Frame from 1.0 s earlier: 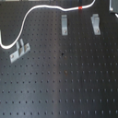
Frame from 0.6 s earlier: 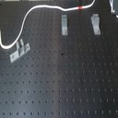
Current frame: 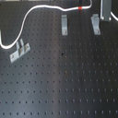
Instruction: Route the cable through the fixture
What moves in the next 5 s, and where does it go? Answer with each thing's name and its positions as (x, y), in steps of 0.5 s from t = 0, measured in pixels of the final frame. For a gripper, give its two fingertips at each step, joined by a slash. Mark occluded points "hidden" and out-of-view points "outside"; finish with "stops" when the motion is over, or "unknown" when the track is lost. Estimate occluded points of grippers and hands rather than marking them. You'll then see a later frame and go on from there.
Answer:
white cable with red marker: (53, 7) (53, 7) (54, 7) (56, 6) (56, 6) (56, 6) stops
robot gripper: outside outside (89, 5)/(90, 4) (85, 7)/(85, 5) (86, 10)/(86, 8) (88, 20)/(88, 18) (87, 19)/(87, 17) (92, 20)/(92, 17) (96, 20)/(97, 18) (94, 19)/(96, 17) (90, 16)/(92, 15)

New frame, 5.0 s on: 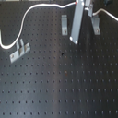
robot gripper: (90, 16)/(92, 15) (91, 16)/(93, 15) (93, 16)/(96, 16) (93, 16)/(95, 15) (89, 16)/(91, 15) (88, 16)/(91, 16) (88, 17)/(91, 16) (90, 17)/(92, 17) (89, 20)/(92, 20) (88, 22)/(91, 22) (87, 16)/(89, 16)

